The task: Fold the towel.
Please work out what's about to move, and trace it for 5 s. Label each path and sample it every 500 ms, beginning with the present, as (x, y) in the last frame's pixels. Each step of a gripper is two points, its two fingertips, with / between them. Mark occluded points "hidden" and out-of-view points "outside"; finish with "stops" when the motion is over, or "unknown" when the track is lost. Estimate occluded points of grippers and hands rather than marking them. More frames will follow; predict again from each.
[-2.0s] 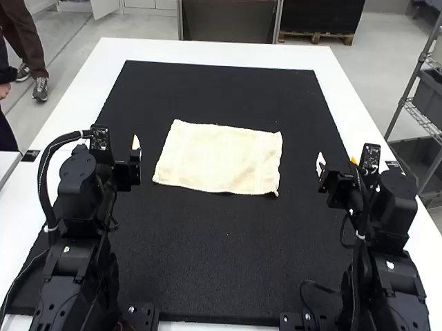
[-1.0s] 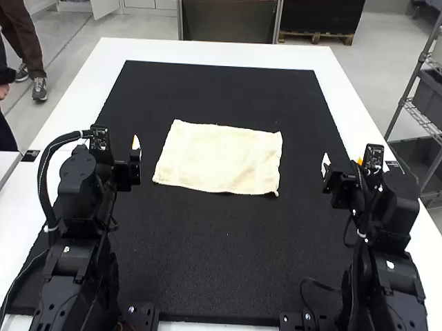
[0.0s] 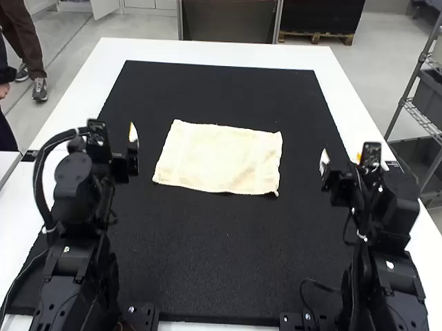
robot's left gripper: (95, 130)/(133, 131) (65, 85)/(109, 85) (92, 81)/(129, 80) (87, 121)/(121, 116) (116, 137)/(145, 139) (136, 116)/(162, 121) (147, 133)/(171, 135) (151, 133)/(173, 134) (156, 122)/(178, 123) (161, 121)/(182, 123) (162, 121)/(182, 122)
robot's right gripper: (325, 153)/(359, 151) (344, 107)/(385, 102) (325, 97)/(354, 101) (328, 118)/(358, 122) (322, 149)/(351, 149) (313, 145)/(338, 145) (297, 144)/(320, 143) (286, 146)/(307, 144) (280, 141)/(300, 140) (276, 137)/(295, 137) (273, 132)/(292, 131)

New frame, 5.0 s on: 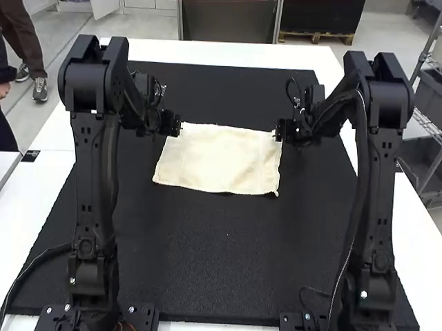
robot's left gripper: (162, 121)/(182, 122) (162, 124)/(183, 126) (163, 125)/(183, 126) (165, 128)/(181, 129) (171, 129)/(171, 129) (172, 129)/(172, 129) (172, 124)/(172, 124) (166, 121)/(166, 121) (160, 120)/(160, 120) stops
robot's right gripper: (273, 132)/(292, 131) (267, 129)/(286, 128) (267, 131)/(286, 130) (270, 133)/(285, 130) (278, 132)/(278, 132) (278, 133)/(278, 133) (277, 127)/(277, 127) (277, 114)/(277, 114) (278, 111)/(278, 111) (278, 119)/(278, 119) (279, 120)/(279, 120)

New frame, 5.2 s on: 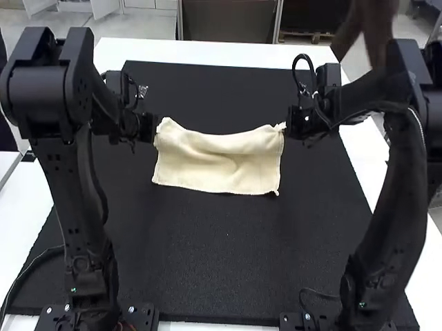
cream towel: (218, 159) (219, 161) (219, 165) (218, 170) (219, 173) stops
robot's left gripper: (159, 129)/(159, 129) (158, 130)/(158, 130) (157, 137)/(157, 137) (155, 149)/(155, 149) (153, 154)/(154, 154) (147, 164)/(155, 165) (127, 159)/(153, 160) (126, 153)/(151, 153) (125, 149)/(151, 148) (132, 163)/(156, 160) (121, 158)/(145, 153)
robot's right gripper: (280, 125)/(280, 125) (286, 133)/(286, 133) (286, 149)/(286, 149) (286, 159)/(286, 159) (286, 166)/(286, 166) (281, 172)/(293, 173) (280, 169)/(300, 174) (272, 169)/(290, 173) (267, 171)/(285, 175) stops

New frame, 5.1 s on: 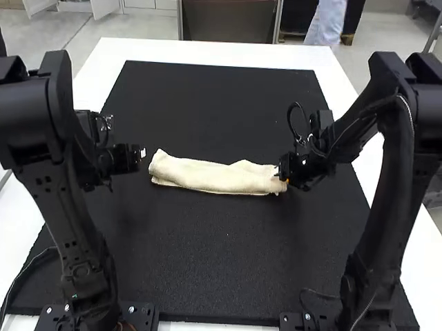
cream towel: (217, 175) (217, 175) (215, 171) (206, 172) (196, 173) (191, 171) (188, 171) (185, 171) stops
robot's left gripper: (119, 156)/(144, 150) (117, 152)/(141, 146) (114, 153)/(139, 146) (104, 154)/(129, 146) (100, 154)/(126, 145) (100, 154)/(126, 145) (100, 154)/(126, 145) (100, 154)/(126, 145) (101, 158)/(127, 149) stops
robot's right gripper: (271, 174)/(282, 176) (274, 176)/(274, 176) (273, 152)/(273, 152) (241, 147)/(241, 147) (210, 159)/(210, 159) (193, 155)/(193, 155) (180, 152)/(180, 152) (172, 153)/(172, 153) (165, 155)/(169, 154) (160, 147)/(169, 147) (168, 149)/(168, 149)

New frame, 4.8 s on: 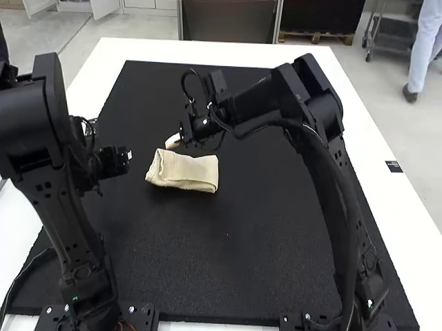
robot's left gripper: (104, 161)/(129, 152) (103, 160)/(129, 151) (102, 158)/(128, 149) (106, 155)/(132, 148) (112, 138)/(138, 132) (112, 73)/(142, 71) (102, 41)/(135, 35) (76, 20)/(118, 14) (69, 41)/(113, 36) (57, 30)/(110, 38) (92, 89)/(129, 95)
robot's right gripper: (166, 142)/(166, 142) (170, 157)/(170, 157) (171, 165)/(171, 165) (173, 169)/(173, 169) (176, 107)/(176, 107) (207, 49)/(207, 49) (268, 18)/(268, 18) (314, 23)/(314, 23) (341, 48)/(341, 48) (353, 58)/(371, 52) (331, 106)/(369, 99)

